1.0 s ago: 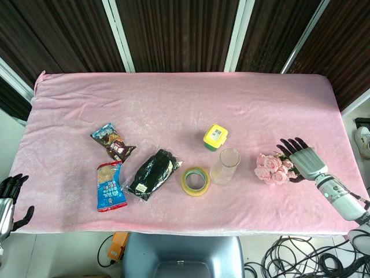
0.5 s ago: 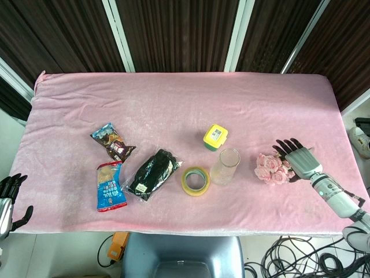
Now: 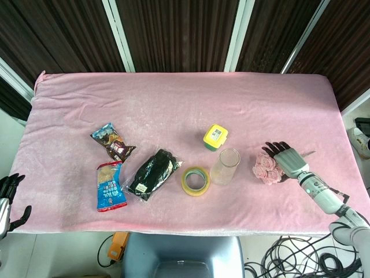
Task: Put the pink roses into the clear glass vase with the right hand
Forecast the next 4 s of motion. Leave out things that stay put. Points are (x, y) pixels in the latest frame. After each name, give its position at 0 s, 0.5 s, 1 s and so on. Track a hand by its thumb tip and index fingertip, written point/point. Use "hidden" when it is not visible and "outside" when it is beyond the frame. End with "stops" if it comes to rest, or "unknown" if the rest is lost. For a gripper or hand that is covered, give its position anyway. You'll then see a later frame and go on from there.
pink rose bouquet: (275, 166) (282, 168) (282, 153) (280, 152) (266, 147) (258, 144) (254, 143) (238, 144) (227, 147)
left robot hand: (29, 206)/(25, 175) (27, 206)/(22, 175) (29, 206)/(24, 175) (31, 206)/(26, 175) (31, 206)/(26, 175) (27, 210)/(23, 179) (24, 212)/(19, 181) stops
right robot hand: (279, 181)/(262, 148) (286, 174)/(280, 152) (289, 162)/(280, 135) (281, 157)/(267, 130) (262, 157)/(246, 134) (252, 155)/(236, 135) (248, 155)/(233, 136) (242, 160)/(235, 122) (245, 170)/(247, 121)

